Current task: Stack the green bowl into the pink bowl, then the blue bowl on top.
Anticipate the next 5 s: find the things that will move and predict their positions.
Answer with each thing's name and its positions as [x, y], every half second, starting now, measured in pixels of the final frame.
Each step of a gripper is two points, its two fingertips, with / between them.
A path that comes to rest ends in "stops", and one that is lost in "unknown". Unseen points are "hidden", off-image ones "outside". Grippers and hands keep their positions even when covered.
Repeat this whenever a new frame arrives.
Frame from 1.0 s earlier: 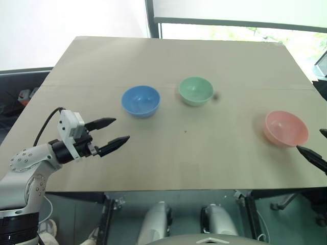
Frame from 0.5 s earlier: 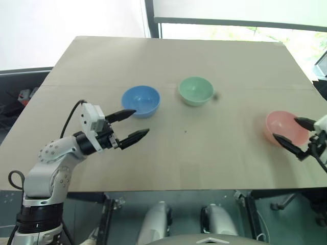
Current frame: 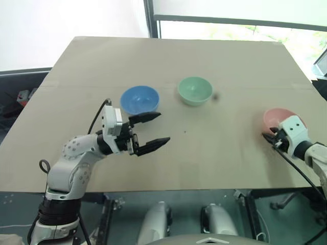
pink bowl: [284, 127] [231, 126] [202, 122] [190, 121] [187, 121] [186, 121] [190, 120] [192, 120] stops
green bowl: [196, 91] [194, 91] [195, 91] [193, 89] [192, 86] [195, 76] [188, 111] [192, 118] stops
blue bowl: [140, 102] [138, 102] [140, 102] [137, 102] [133, 103] [132, 103] [137, 102] [140, 101] [137, 101] [178, 85] [197, 103]
left gripper: [161, 113]/[171, 138] [157, 117]/[167, 140] [155, 120]/[166, 143] [154, 121]/[166, 144] [153, 122]/[167, 145] [152, 120]/[167, 142] [146, 112]/[163, 130] [136, 105]/[156, 119] [145, 108]/[152, 113] [184, 102]/[190, 105] [199, 119]/[203, 123]
right gripper: [269, 128]/[262, 133] [225, 135]/[216, 138] [196, 134]/[190, 150] [196, 109]/[190, 123] [196, 101]/[195, 106] [196, 94]/[196, 97] [195, 121]/[196, 130] [205, 99]/[198, 121] [208, 100]/[199, 122] [231, 107]/[218, 127] [275, 127]/[256, 147]

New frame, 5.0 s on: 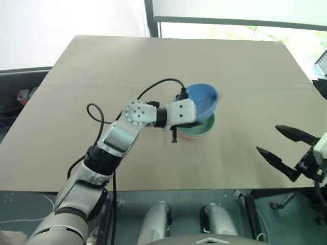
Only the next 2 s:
pink bowl: [194, 121] [192, 118] [189, 115] [191, 118] [185, 117]
green bowl: [194, 118] [191, 113] [189, 110] [192, 114] [184, 112]
blue bowl: [197, 103] [192, 104] [188, 106] [192, 111] [184, 109]
left gripper: [199, 119]/[203, 123] [179, 105]/[188, 116] [153, 108]/[167, 122] [127, 123]/[142, 136] [126, 118]/[141, 132]
right gripper: [275, 127]/[256, 147] [262, 121]/[245, 139] [250, 120]/[234, 134] [259, 127]/[244, 143] [261, 128]/[245, 143]

